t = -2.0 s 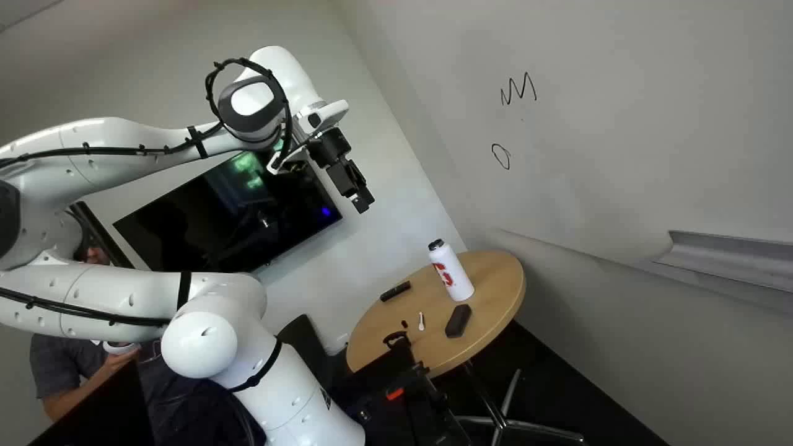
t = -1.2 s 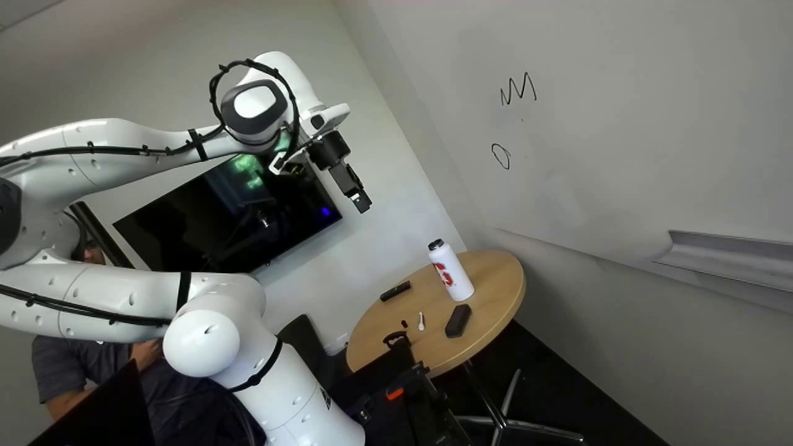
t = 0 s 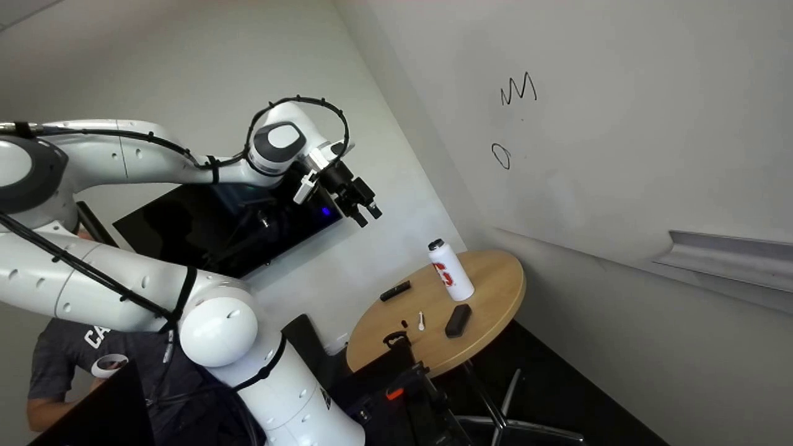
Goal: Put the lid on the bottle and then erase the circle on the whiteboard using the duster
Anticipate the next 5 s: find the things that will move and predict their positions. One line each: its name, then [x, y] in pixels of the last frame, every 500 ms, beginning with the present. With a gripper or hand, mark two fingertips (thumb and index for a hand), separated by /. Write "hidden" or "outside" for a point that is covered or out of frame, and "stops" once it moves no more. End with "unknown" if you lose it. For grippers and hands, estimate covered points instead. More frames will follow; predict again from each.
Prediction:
gripper: [379, 216]/[366, 225] [378, 237]/[359, 250] [380, 241]/[360, 255] [373, 268]/[355, 273] [366, 288]/[353, 283] [366, 291]/[355, 284] [367, 300]/[359, 289] [369, 312]/[364, 297] [378, 322]/[375, 306] [379, 332]/[379, 316] [384, 336]/[386, 319]

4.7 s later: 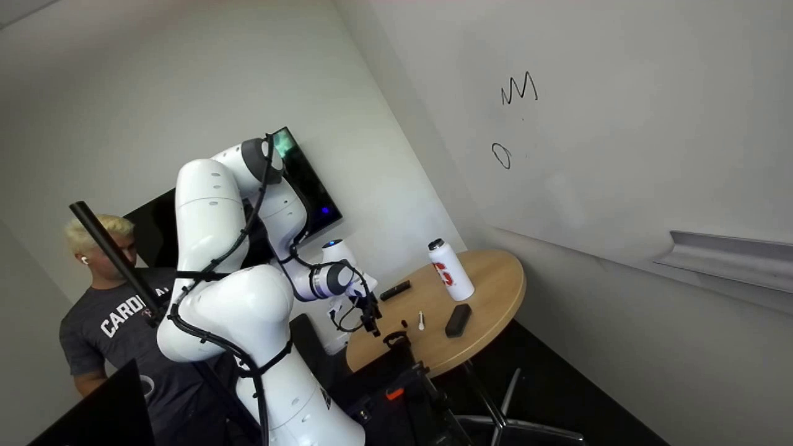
black bottle lid with handle: [396, 341] [396, 341] [396, 341] [396, 341] [396, 340] [391, 332] [384, 310] [379, 292] [389, 275] [399, 244] [408, 218]
human hand on the left: outside outside outside outside outside [112, 359]/[124, 366] [118, 334]/[121, 348] outside [134, 354]/[152, 356] [134, 352]/[151, 356] [131, 354]/[146, 359]
gripper: [379, 334]/[380, 317] [387, 336]/[390, 319] [394, 338]/[396, 321] [396, 340]/[399, 325] [397, 339]/[398, 333] [392, 334]/[392, 331] [383, 298]/[382, 297] [378, 287]/[377, 286] [388, 270]/[386, 270] [398, 229]/[395, 231] [405, 212]/[401, 215]

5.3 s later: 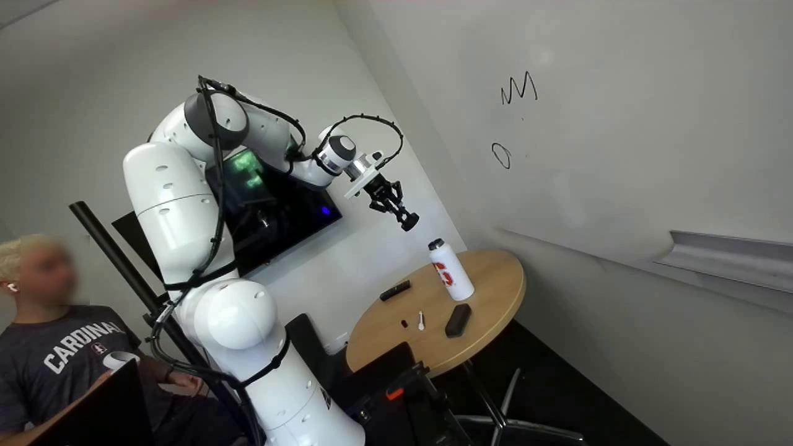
black bottle lid with handle: [408, 219] [411, 223] [420, 225] [426, 230] [430, 233] [433, 234] stops
human hand on the left: [114, 370]/[129, 377] [148, 364]/[164, 369] [164, 362]/[177, 370] [169, 366]/[183, 373] [171, 369]/[185, 377] [171, 371]/[185, 381] [171, 372]/[186, 382] [171, 372]/[184, 383] [168, 373]/[182, 383] [166, 372]/[180, 383] outside
human hand on the right: [190, 388]/[201, 391] [169, 406]/[179, 416] stops
gripper: [404, 213]/[400, 216] [407, 217]/[403, 220] [417, 220]/[413, 223] [423, 225]/[419, 228] [429, 226]/[424, 229] [431, 227]/[426, 230] [431, 229]/[427, 231] [431, 229]/[427, 231] [429, 230]/[424, 232] [429, 230]/[424, 233] [433, 225]/[419, 233]

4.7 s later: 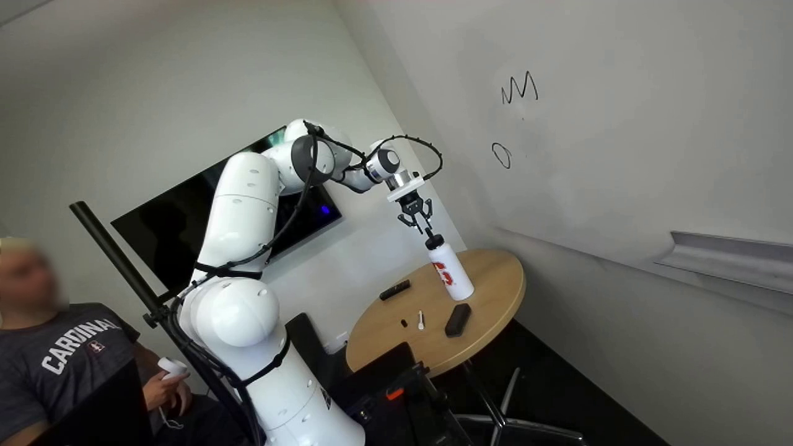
human hand on the left: [165, 372]/[178, 383] outside outside outside [92, 375]/[115, 365] outside outside outside [63, 396]/[81, 389] [59, 415]/[77, 404] outside
gripper: [431, 229]/[423, 233] [434, 220]/[415, 231] [427, 203]/[406, 216] [420, 216]/[401, 228] [420, 237]/[401, 246] [423, 238]/[404, 247] [446, 266]/[424, 274] [448, 290]/[425, 296] [448, 290]/[425, 296] [456, 302]/[433, 308] [462, 312]/[440, 315]

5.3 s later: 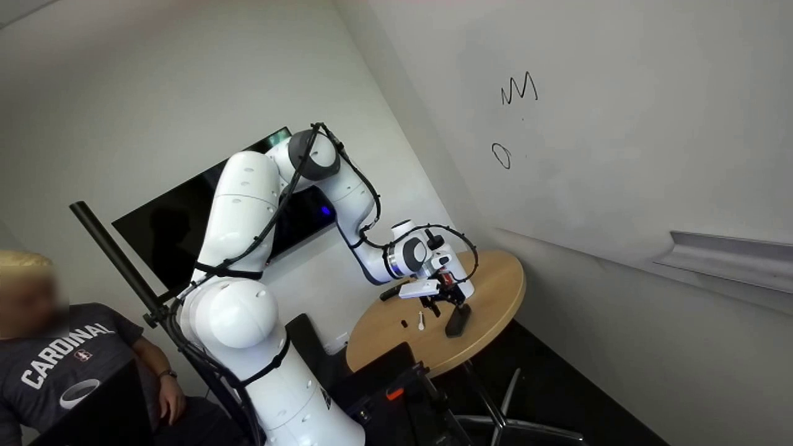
black whiteboard duster: [458, 321] [458, 321] [458, 321] [458, 321] [458, 320] [455, 309] [448, 295] [448, 284] [457, 253] [462, 206] [467, 194]
human hand on the left: outside outside outside outside [22, 391]/[48, 383] [8, 386]/[25, 387] [1, 379]/[10, 391] outside [94, 367]/[111, 368] [104, 353]/[121, 350] [118, 359]/[135, 358]
human hand on the right: [162, 415]/[171, 425] [162, 415]/[171, 425] [162, 415]/[171, 425] [162, 415]/[171, 425] [163, 415]/[172, 425] [165, 414]/[173, 424] [174, 407]/[182, 417] [190, 394]/[197, 402] [198, 385]/[204, 393] outside outside
gripper: [462, 313]/[440, 315] [464, 313]/[442, 316] [467, 314]/[445, 317] [467, 317]/[447, 319] [465, 319]/[452, 320] [463, 310]/[453, 311] [456, 286]/[449, 287] [448, 290]/[442, 293] [463, 253]/[459, 253] [464, 206]/[461, 204] [468, 197]/[465, 195]

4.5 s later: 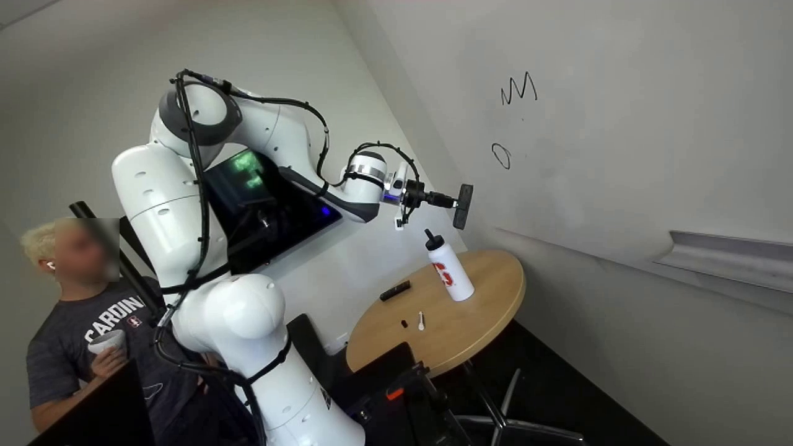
black whiteboard duster: [462, 207] [467, 195] [472, 182] [477, 170] [486, 159] [493, 153] [500, 147] [500, 149] [496, 156] [492, 162] [498, 163]
human hand on the left: [103, 353]/[120, 349] [117, 358]/[134, 358] [132, 364]/[149, 366] [143, 370]/[159, 374] [141, 379]/[157, 382] [150, 382]/[167, 381] [159, 385]/[176, 380] [163, 385]/[181, 379] [165, 384]/[183, 378] [167, 382]/[185, 377] [152, 389]/[165, 391]
gripper: [465, 207]/[462, 206] [466, 199]/[463, 197] [479, 181]/[476, 178] [480, 167]/[477, 167] [488, 159]/[484, 161] [492, 155]/[488, 159] [503, 145]/[499, 149] [502, 144]/[498, 150] [497, 152]/[492, 158] [492, 161]/[486, 167] [497, 161]/[492, 167]

